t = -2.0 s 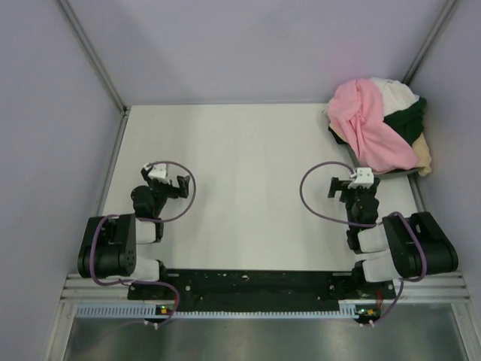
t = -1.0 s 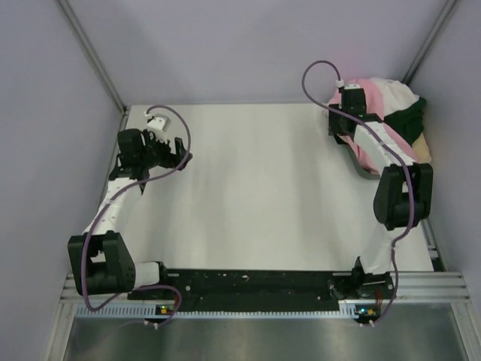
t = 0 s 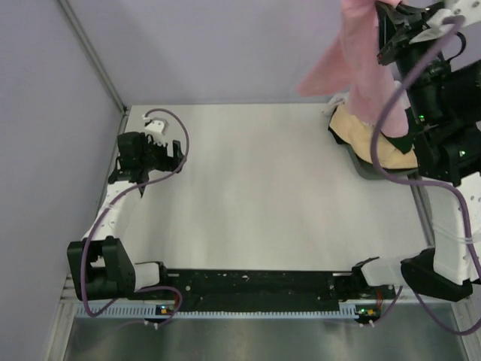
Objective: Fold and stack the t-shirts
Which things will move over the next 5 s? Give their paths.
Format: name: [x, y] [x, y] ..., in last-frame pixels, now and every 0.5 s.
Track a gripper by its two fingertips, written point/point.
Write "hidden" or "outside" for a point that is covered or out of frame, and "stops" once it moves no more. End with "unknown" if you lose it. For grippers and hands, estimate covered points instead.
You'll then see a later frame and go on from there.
pink t-shirt: [358, 66] [246, 163] [238, 165] [237, 162] [239, 160] [239, 159] [247, 157] [249, 158] [250, 157] [253, 157] [267, 169]
robot's left gripper: [164, 153]/[185, 158] [135, 131]/[160, 133] [155, 148]/[175, 156] [183, 185]/[193, 200] [174, 184]/[186, 197] [174, 183]/[186, 195] [201, 186]/[209, 201] [195, 207]/[198, 221] [192, 197]/[193, 202] [172, 169]/[172, 169] [135, 131]/[135, 131]
robot's right gripper: outside [261, 57]/[262, 56] [265, 96]/[281, 93] [268, 175]/[282, 163] [236, 219]/[238, 201] [243, 205]/[243, 205] [295, 152]/[295, 151] [307, 160]/[308, 159] [307, 160]/[308, 160] [319, 150]/[320, 150] [371, 129]/[371, 128]

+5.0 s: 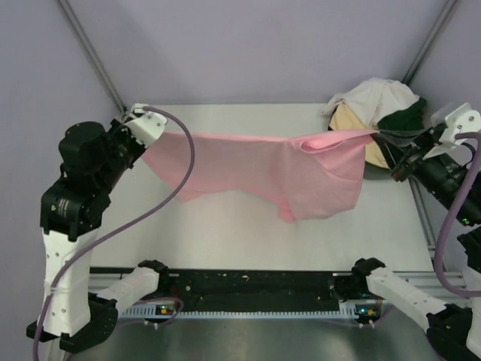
pink t-shirt: [267, 169] [248, 170] [256, 137] [263, 105] [250, 142] [240, 201] [239, 200] [239, 197] stops
robot's left gripper: [133, 130]/[133, 130] [152, 91]/[152, 91] [142, 26]/[142, 26] [136, 28]/[136, 28] [150, 149]/[150, 149] [149, 228]/[149, 228] [156, 211]/[156, 211] [159, 206]/[159, 206] [160, 202]/[160, 202] [160, 201]/[160, 201] [144, 176]/[160, 186]
robot's right gripper: [372, 128]/[373, 128] [338, 61]/[339, 61] [358, 3]/[359, 3] outside [298, 183]/[298, 182] [288, 244]/[288, 243] [294, 213]/[294, 213] [299, 196]/[300, 196] [300, 192]/[300, 191] [302, 191]/[303, 191] [294, 178]/[297, 177]

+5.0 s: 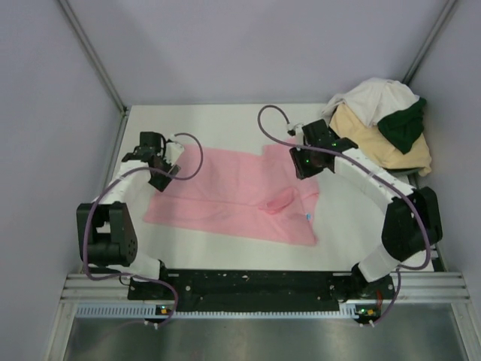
robot's left gripper: [146, 176]/[161, 187] [143, 194]/[158, 204] [142, 194]/[158, 204] [149, 198]/[161, 212] [157, 211]/[163, 228] [164, 225]/[164, 225] [164, 236]/[169, 248] [160, 167]/[173, 177] [159, 155]/[173, 159] [168, 160]/[178, 163] [174, 165]/[174, 165]
robot's right gripper: [297, 176]/[303, 174] [274, 216]/[275, 215] [265, 200]/[266, 200] [274, 196]/[283, 192] [309, 232]/[326, 235] [319, 239]/[320, 239] [330, 234]/[334, 237] [315, 152]/[331, 157] [291, 132]/[305, 131] [285, 143]/[296, 140] [288, 143]/[288, 143]

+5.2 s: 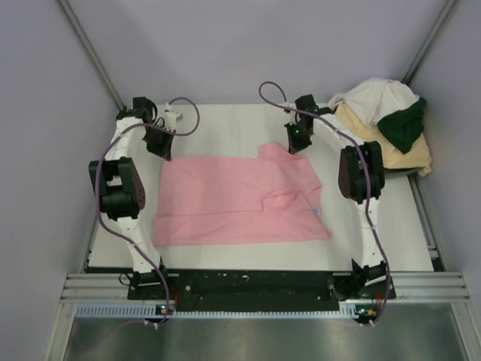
pink t-shirt: [242, 199] [241, 207] [240, 214] [240, 215] [240, 215] [241, 214] [242, 206] [241, 199] [240, 199] [241, 195] [247, 188]
robot's left gripper: [170, 160]/[170, 160] [167, 178]/[167, 178] [164, 193]/[164, 193] [159, 200]/[164, 203] [153, 191]/[162, 196] [164, 206]/[166, 207] [165, 230]/[167, 232] [165, 219]/[172, 229] [170, 195]/[176, 200] [178, 229]/[180, 232] [205, 240]/[206, 245]
robot's right gripper: [289, 154]/[289, 154] [303, 174]/[304, 174] [310, 204]/[311, 204] [311, 220]/[314, 221] [316, 196]/[332, 198] [316, 189]/[321, 190] [296, 155]/[297, 155] [292, 132]/[305, 133] [315, 169]/[324, 172] [304, 150]/[305, 150] [289, 126]/[290, 127]

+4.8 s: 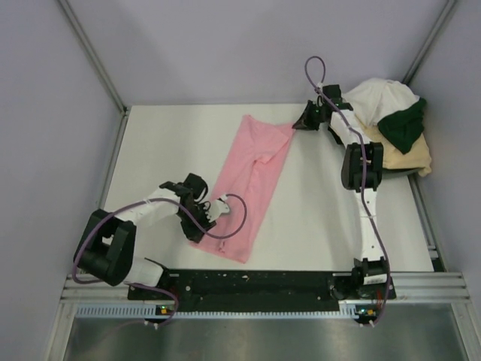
pink t-shirt: [247, 188] [249, 187] [249, 187] [249, 187] [249, 187] [251, 188] [254, 173] [254, 170] stops
robot's left gripper: [197, 237]/[199, 241] [202, 240]/[204, 250] [209, 229]/[209, 243] [205, 237]/[201, 252] [201, 243]/[201, 244] [208, 242]/[208, 242] [220, 190]/[220, 190] [226, 168]/[226, 168] [223, 162]/[226, 165] [216, 149]/[219, 152] [221, 192]/[223, 203]
robot's right gripper: [293, 128]/[293, 129] [287, 114]/[300, 121] [264, 155]/[276, 134] [259, 258]/[252, 238] [253, 261]/[250, 254] [257, 251]/[257, 251] [269, 191]/[269, 190] [274, 170]/[274, 169] [277, 163]/[279, 159] [276, 177]/[281, 166] [272, 216]/[271, 204]

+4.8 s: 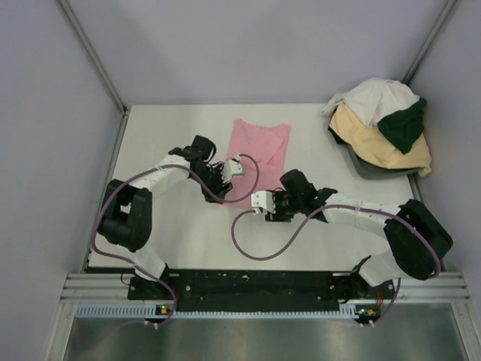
pink t-shirt: [254, 167] [254, 167] [253, 181] [249, 204] [250, 211] [252, 203] [255, 194] stops
robot's left gripper: [221, 192]/[224, 202] [220, 197]/[221, 207] [213, 214]/[213, 214] [204, 218]/[204, 218] [223, 182]/[223, 182] [232, 172]/[232, 172] [225, 155]/[228, 158] [230, 166]/[230, 166] [228, 202]/[228, 202] [221, 189]/[227, 194] [227, 185]/[236, 186]
robot's right gripper: [271, 216]/[271, 203] [270, 211]/[270, 209] [273, 220]/[273, 219] [276, 232]/[276, 232] [286, 200]/[286, 200] [288, 193]/[288, 193] [285, 173]/[288, 171] [286, 159]/[289, 158] [280, 206]/[280, 206] [282, 198]/[289, 197] [289, 193]/[297, 192]

